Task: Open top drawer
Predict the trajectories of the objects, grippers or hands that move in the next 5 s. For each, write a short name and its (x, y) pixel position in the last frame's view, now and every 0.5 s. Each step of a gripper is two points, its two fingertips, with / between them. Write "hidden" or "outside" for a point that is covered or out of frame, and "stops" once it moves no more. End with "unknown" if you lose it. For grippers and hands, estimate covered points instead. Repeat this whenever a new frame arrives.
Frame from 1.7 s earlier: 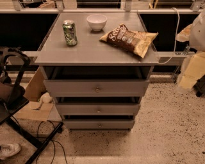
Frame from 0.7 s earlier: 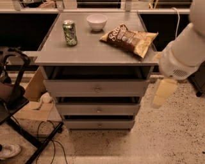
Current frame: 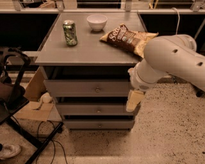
gray wooden drawer: (97, 76) (97, 76) (97, 76) (97, 76) (97, 78) (97, 79) (97, 80) (97, 81) (97, 82) (97, 83) (96, 84)
robot gripper with yellow fingers: (129, 111)/(130, 102) (121, 106)/(122, 99) (113, 102)/(113, 95) (111, 103)/(112, 96) (113, 99)/(113, 94) (116, 95)/(115, 92) (117, 96)/(116, 94) (118, 98)/(117, 95) (119, 99)/(118, 97) (119, 101)/(119, 98) (120, 102)/(120, 99)

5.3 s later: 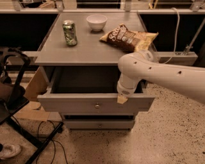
gray wooden drawer: (96, 85) (96, 85) (96, 86) (96, 86) (96, 86) (96, 86) (96, 87) (96, 87) (96, 87) (96, 90) (95, 94)
robot gripper with yellow fingers: (120, 103)/(120, 100) (120, 104)/(120, 101) (121, 105)/(121, 102) (122, 106)/(121, 103) (121, 106)/(121, 103) (121, 106)/(121, 103) (120, 112)/(121, 105) (120, 119)/(121, 109) (121, 125)/(122, 114) (123, 120)/(123, 115) (125, 122)/(125, 118)

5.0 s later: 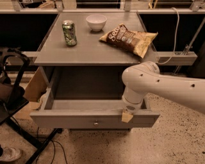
gray wooden drawer: (95, 94) (95, 97) (95, 100) (95, 101) (95, 102) (95, 104) (95, 106) (94, 107) stops
robot gripper with yellow fingers: (125, 122)/(125, 118) (127, 126)/(127, 122) (129, 131)/(129, 127) (130, 133)/(129, 129) (131, 135)/(130, 132) (131, 138)/(131, 135) (132, 142)/(132, 138) (133, 144)/(132, 140) (133, 145)/(133, 141) (133, 146)/(133, 142) (132, 152)/(132, 145)

